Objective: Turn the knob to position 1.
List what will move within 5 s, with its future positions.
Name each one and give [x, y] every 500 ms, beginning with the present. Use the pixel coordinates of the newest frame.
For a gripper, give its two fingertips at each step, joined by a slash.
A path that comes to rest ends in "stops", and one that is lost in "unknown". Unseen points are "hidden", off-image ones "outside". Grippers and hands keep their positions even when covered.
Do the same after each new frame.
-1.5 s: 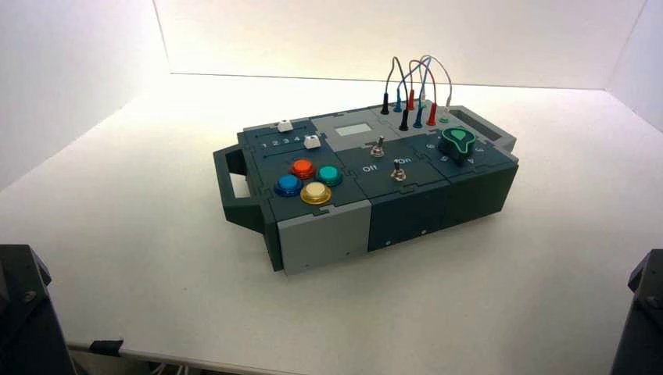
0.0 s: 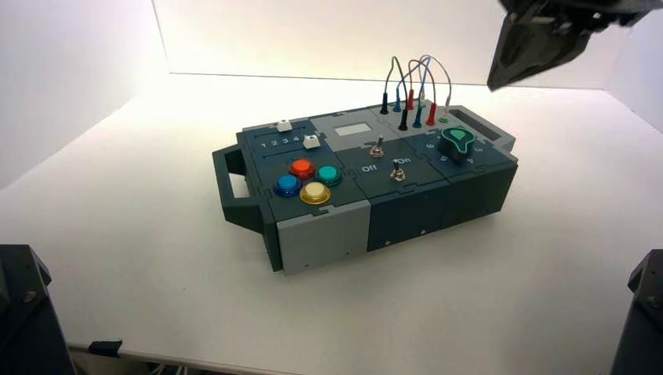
robot's right gripper: [499, 76]/[500, 76] [503, 103]/[503, 103] [496, 139]/[497, 139] [477, 146]/[478, 146] [470, 149]/[471, 149] [460, 146]/[461, 146] [453, 145]/[453, 145] [441, 142]/[441, 142] [430, 148]/[430, 148] [428, 145]/[428, 145] [427, 130]/[427, 130]

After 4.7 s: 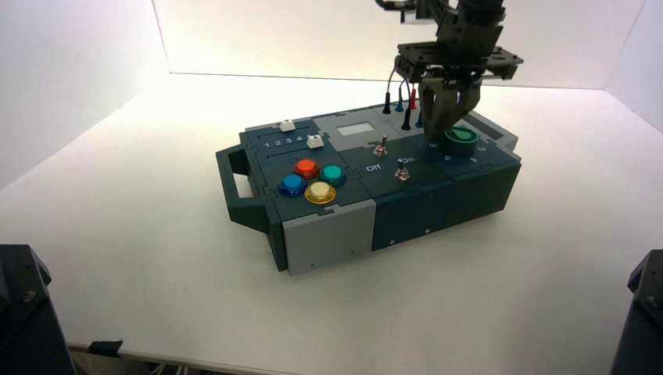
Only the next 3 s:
robot's right gripper: [426, 139]/[426, 139] [427, 129]/[427, 129] [425, 125]/[425, 125] [426, 124]/[426, 124] [426, 120]/[427, 120] [428, 121]/[429, 121] [425, 101]/[425, 101]

